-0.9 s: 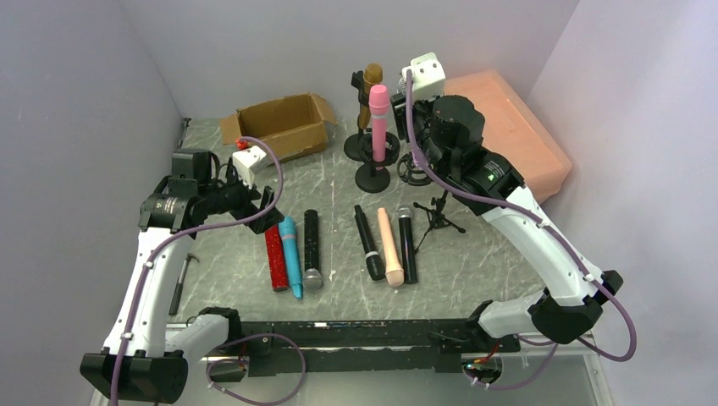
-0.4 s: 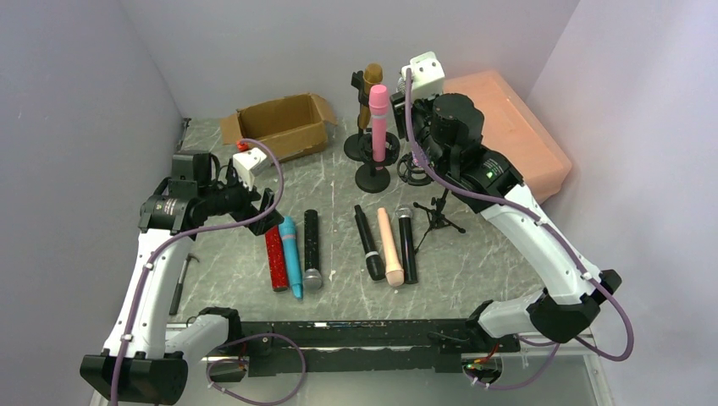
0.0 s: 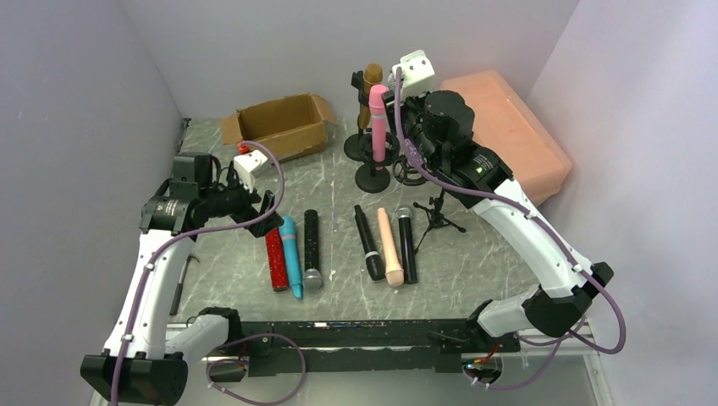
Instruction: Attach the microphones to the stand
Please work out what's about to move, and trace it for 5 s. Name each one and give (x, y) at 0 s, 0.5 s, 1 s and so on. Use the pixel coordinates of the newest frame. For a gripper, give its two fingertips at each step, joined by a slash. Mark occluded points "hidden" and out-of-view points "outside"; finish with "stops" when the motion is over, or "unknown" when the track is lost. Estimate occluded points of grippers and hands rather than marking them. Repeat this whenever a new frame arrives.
robot's right gripper: (390, 103)/(408, 96) (390, 103)/(407, 95) (390, 103)/(407, 95) (390, 104)/(407, 96) (380, 107)/(396, 98) (386, 97)/(404, 88) (385, 107)/(402, 97) (394, 105)/(411, 97) (396, 108)/(413, 100) (386, 109)/(402, 100) (389, 121)/(405, 113)

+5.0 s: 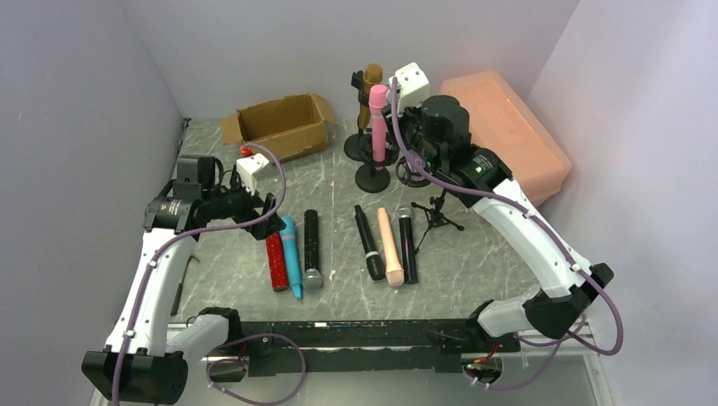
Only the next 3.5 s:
purple glitter microphone with silver head: (407, 132) (412, 143) (416, 155) (418, 164) stops
robot's left gripper: (265, 204)/(286, 224) (264, 204)/(285, 225) (264, 203)/(285, 224) (262, 204)/(284, 224) (262, 204)/(284, 225) (256, 196)/(280, 216) (221, 207)/(251, 217) (223, 209)/(253, 217)
robot's right gripper: (390, 121)/(406, 112) (400, 129)/(416, 123) (404, 142)/(420, 137) (405, 151)/(421, 146) (399, 157)/(437, 144) (438, 187)/(477, 186) (474, 205)/(506, 219) (476, 206)/(506, 221)

